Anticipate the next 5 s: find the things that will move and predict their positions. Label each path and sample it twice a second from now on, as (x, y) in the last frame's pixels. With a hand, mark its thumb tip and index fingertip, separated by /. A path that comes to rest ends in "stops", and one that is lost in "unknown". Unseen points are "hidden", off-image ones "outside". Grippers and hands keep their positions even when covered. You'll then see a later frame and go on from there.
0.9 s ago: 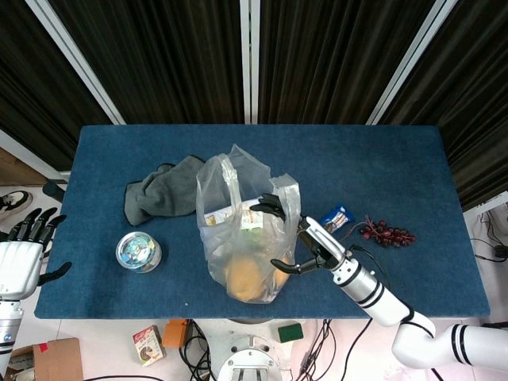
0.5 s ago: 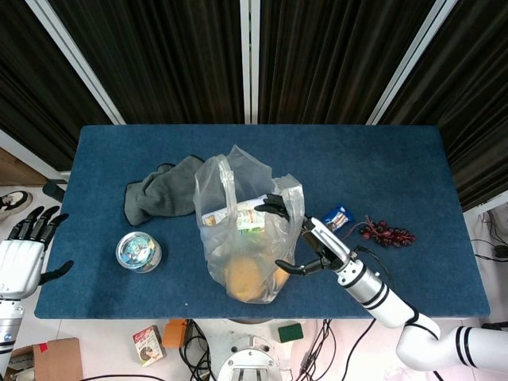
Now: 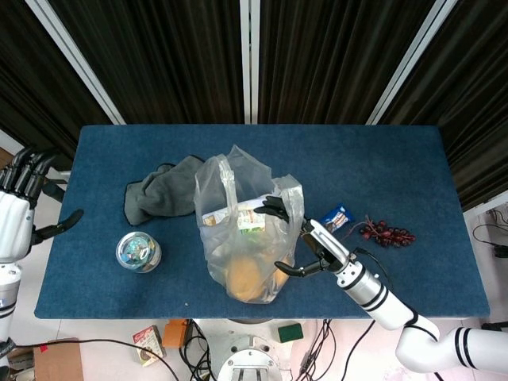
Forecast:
left robot hand: (82, 212)/(58, 152) (156, 188)/(149, 119) (213, 188)/(223, 118) (245, 185)/(261, 113) (254, 182)/(271, 109) (251, 175)/(265, 100) (253, 179)/(268, 103) (255, 180)/(273, 105) (257, 180)/(274, 105) (260, 181)/(278, 105) (258, 179)/(275, 103)
right robot hand: (275, 264)/(254, 210) (269, 258)/(250, 203) (268, 254)/(251, 199) (264, 253)/(246, 198) (249, 252)/(230, 198) (233, 255)/(214, 202) (222, 250)/(202, 197) (215, 252)/(193, 198) (208, 252)/(187, 198) (205, 253)/(185, 204) (206, 246)/(185, 221)

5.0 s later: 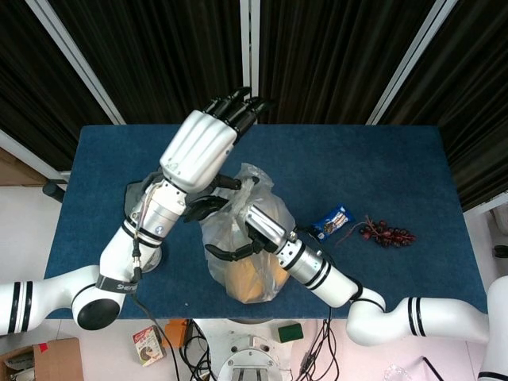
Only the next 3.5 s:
clear plastic bag of groceries: (247, 234) (247, 234) (245, 232) (244, 232) (241, 235) (242, 237) (245, 231) (246, 220)
left robot hand: (258, 179)/(275, 103) (254, 175)/(267, 99) (218, 162)/(225, 82) (193, 160)/(199, 81) (185, 175)/(198, 101) (160, 179)/(167, 104) (110, 171)/(103, 98) (85, 171)/(73, 105)
right robot hand: (206, 246)/(185, 221) (210, 241)/(202, 237) (214, 238)/(209, 235) (216, 234)/(213, 233) (217, 231)/(214, 229) (220, 224)/(216, 222) (214, 202)/(210, 199) (204, 180)/(200, 177)

